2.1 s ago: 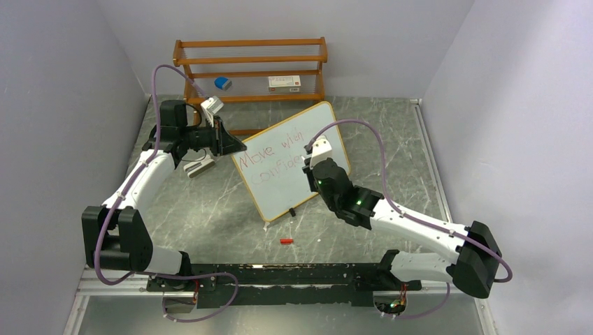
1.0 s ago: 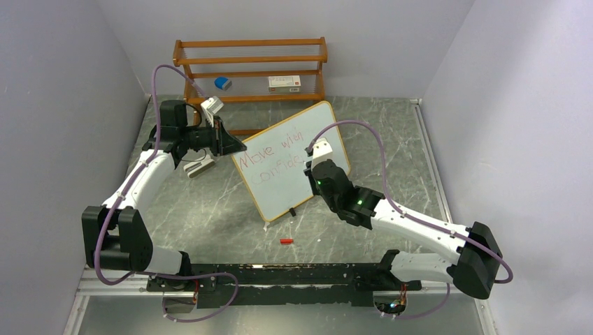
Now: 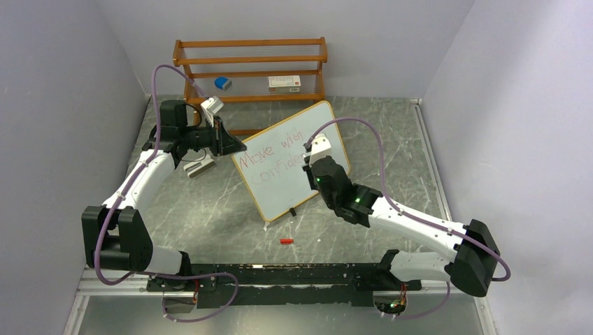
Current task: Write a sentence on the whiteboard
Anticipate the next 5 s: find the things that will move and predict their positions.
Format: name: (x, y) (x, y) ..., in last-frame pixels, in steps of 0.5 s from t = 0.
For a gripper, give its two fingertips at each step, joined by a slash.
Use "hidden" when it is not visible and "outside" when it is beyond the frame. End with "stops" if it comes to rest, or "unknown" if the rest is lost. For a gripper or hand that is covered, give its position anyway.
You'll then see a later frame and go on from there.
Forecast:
white marker pen: (309, 161) (311, 161) (313, 161) (316, 160) (318, 159) (319, 159) (318, 159) (318, 163) (322, 163) (325, 162) (325, 159)
robot's right gripper: (310, 165)/(313, 164) (312, 165)/(315, 164) (314, 169)/(316, 168) (316, 171)/(319, 170) (320, 163)/(323, 163) (318, 161)/(321, 160) (316, 162)/(319, 161) (317, 165)/(319, 164) (322, 168)/(324, 167) (324, 163)/(326, 162) (324, 161)/(327, 161)

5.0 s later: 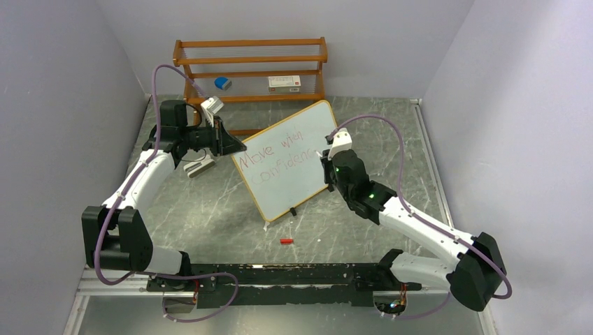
white marker pen: (325, 159) (329, 156) (327, 157) (324, 157) (325, 158) (327, 160) (330, 159) (323, 168) (310, 183) (296, 198) (287, 206)
robot's right gripper: (324, 161)/(327, 161) (327, 159)/(330, 158) (324, 155)/(327, 154) (321, 157)/(323, 156) (323, 162)/(325, 162) (328, 164)/(330, 163) (329, 161)/(331, 161) (326, 168)/(328, 168) (309, 187)/(311, 186) (295, 202)/(297, 201) (289, 205)/(291, 203)

